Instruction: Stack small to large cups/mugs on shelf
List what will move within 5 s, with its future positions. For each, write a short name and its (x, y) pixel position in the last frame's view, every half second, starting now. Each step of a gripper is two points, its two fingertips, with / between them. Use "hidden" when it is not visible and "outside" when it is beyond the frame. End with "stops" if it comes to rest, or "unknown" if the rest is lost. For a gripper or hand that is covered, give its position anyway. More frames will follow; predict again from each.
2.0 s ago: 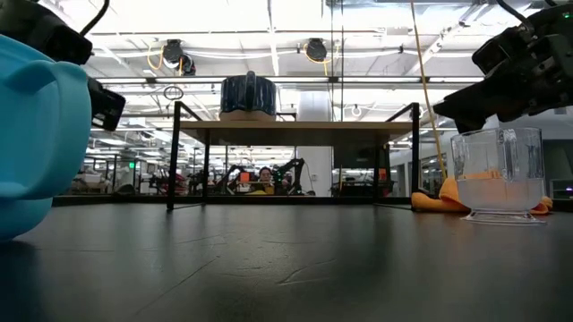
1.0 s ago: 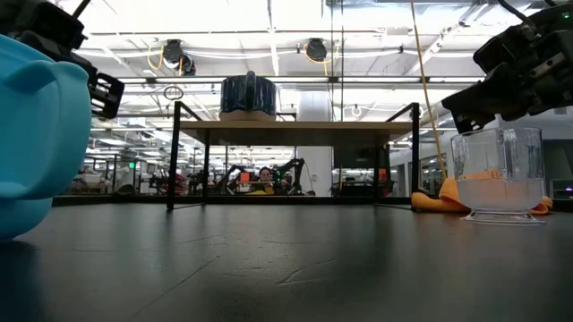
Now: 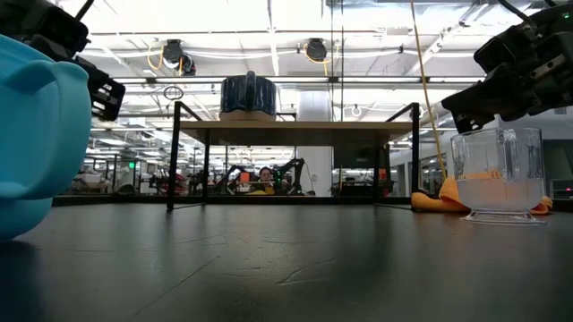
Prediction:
left gripper: (116, 110)/(73, 112) (116, 111)/(72, 113) (115, 115)/(72, 116) (117, 106)/(73, 108) (119, 97)/(73, 99) (119, 83)/(71, 84) (120, 70)/(68, 69) (122, 57)/(63, 58) (125, 45)/(57, 50) (126, 35)/(50, 44) (124, 33)/(45, 44)
right gripper: (442, 103)/(460, 129) (442, 103)/(460, 129) (442, 103)/(460, 129) (450, 98)/(462, 127) (456, 94)/(464, 126) (456, 94)/(464, 126) (455, 93)/(464, 126) stops

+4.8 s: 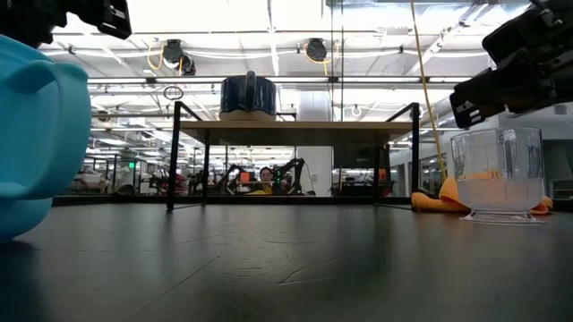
left gripper: (124, 31)/(45, 43) (124, 36)/(45, 45) (126, 59)/(49, 59) (130, 44)/(31, 37) (133, 31)/(17, 16) (131, 34)/(20, 2) (113, 46)/(9, 13) (92, 58)/(2, 34) (81, 65)/(0, 51) (81, 72)/(0, 59) (81, 87)/(0, 73)

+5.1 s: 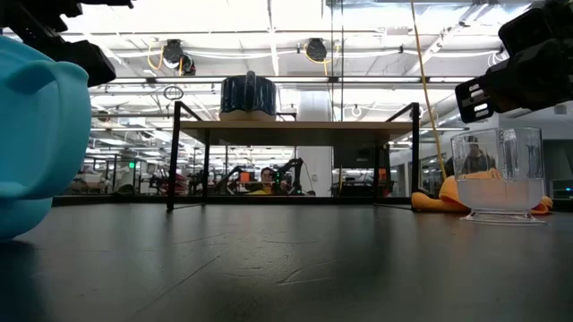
light blue plastic mug: (25, 137) (25, 137) (25, 137) (22, 136) (22, 136) (20, 135) (19, 135) (8, 121) (9, 97) (91, 69) (209, 20)
left gripper: (81, 89)/(0, 76) (77, 93)/(0, 79) (64, 94)/(0, 81) (52, 97)/(3, 89) (43, 106)/(14, 102) (35, 101)/(17, 100) (31, 98)/(18, 98) (24, 98)/(13, 97) (27, 80)/(16, 78) outside outside

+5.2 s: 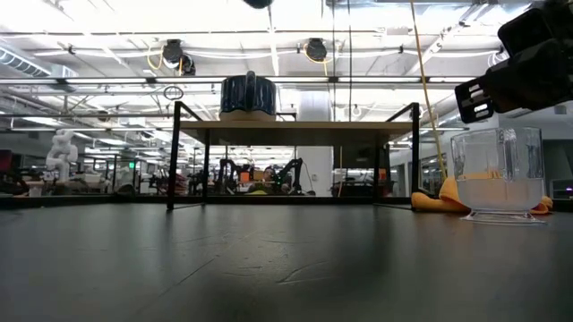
light blue plastic mug: (257, 1) (255, 1) (262, 10) (275, 22) (280, 16) (281, 23) (287, 36) (300, 53) (308, 74) (307, 89) (300, 91)
left gripper: outside outside (249, 3)/(244, 8) (262, 13)/(256, 18) (267, 8)/(263, 14) (269, 14)/(264, 21) (277, 25)/(271, 32) (292, 37)/(287, 43) (304, 55)/(298, 60) (304, 69)/(298, 74) (297, 70)/(291, 75)
right gripper: (457, 88)/(465, 120) (457, 89)/(465, 121) (457, 87)/(465, 119) (457, 85)/(464, 118) (456, 80)/(463, 112) (456, 77)/(462, 109) stops

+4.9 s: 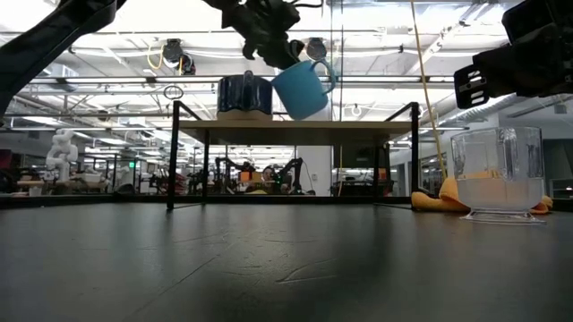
navy ceramic mug with tan base: (244, 98) (237, 98) stops
left gripper: (298, 70)/(292, 74) (294, 73)/(287, 77) (294, 73)/(288, 77) (296, 70)/(290, 75) (292, 72)/(285, 77) (295, 76)/(288, 80) (295, 76)/(288, 80) (296, 78)/(289, 80) (293, 79)/(286, 81) (289, 79)/(282, 81) (288, 80)/(281, 81)

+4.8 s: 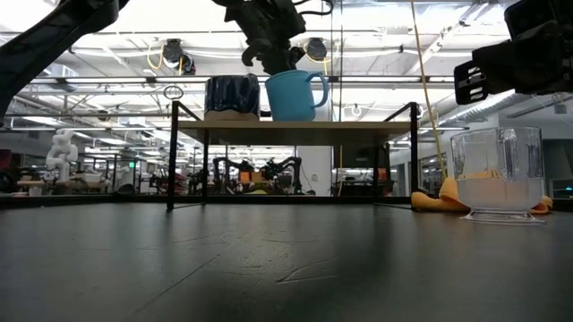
left gripper: (288, 80)/(281, 81) (287, 80)/(280, 81) (287, 80)/(279, 81) (286, 80)/(279, 81) (292, 79)/(275, 81) (291, 64)/(273, 65) (288, 45)/(272, 44) (285, 26)/(271, 23) outside outside outside

